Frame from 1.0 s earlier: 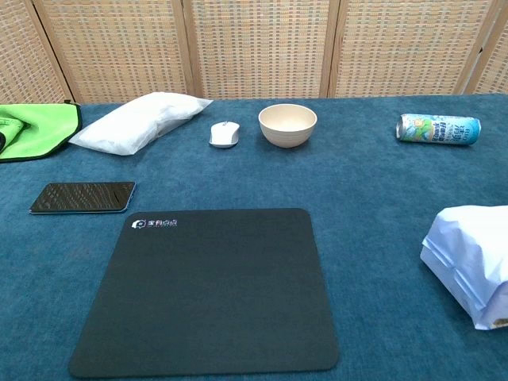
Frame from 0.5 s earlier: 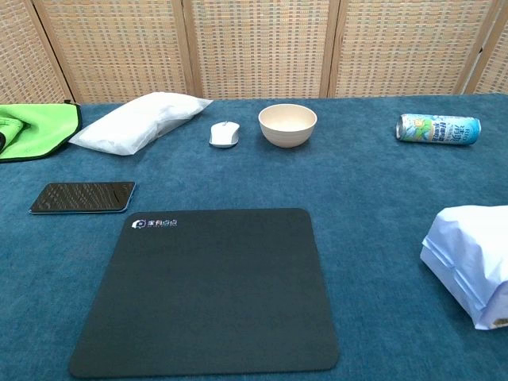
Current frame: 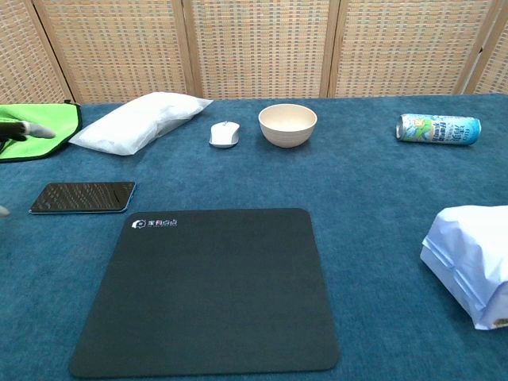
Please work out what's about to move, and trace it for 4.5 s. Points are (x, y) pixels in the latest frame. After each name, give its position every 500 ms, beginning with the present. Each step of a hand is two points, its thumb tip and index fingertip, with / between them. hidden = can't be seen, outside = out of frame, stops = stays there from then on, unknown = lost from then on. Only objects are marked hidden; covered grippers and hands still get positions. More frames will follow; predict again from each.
blue smartphone with black screen: (84, 198) (83, 198) (82, 198) (82, 198) (88, 198) (127, 188) (165, 176) (176, 162) (137, 171) (108, 180)
left robot hand: (8, 213)/(54, 135) (73, 214)/(102, 157) (98, 217)/(120, 179) (105, 218)/(125, 181) (116, 217)/(130, 180) (149, 200)/(161, 161) (180, 178)/(189, 139) (172, 149)/(172, 112) (123, 157)/(128, 111) (84, 171)/(94, 110)

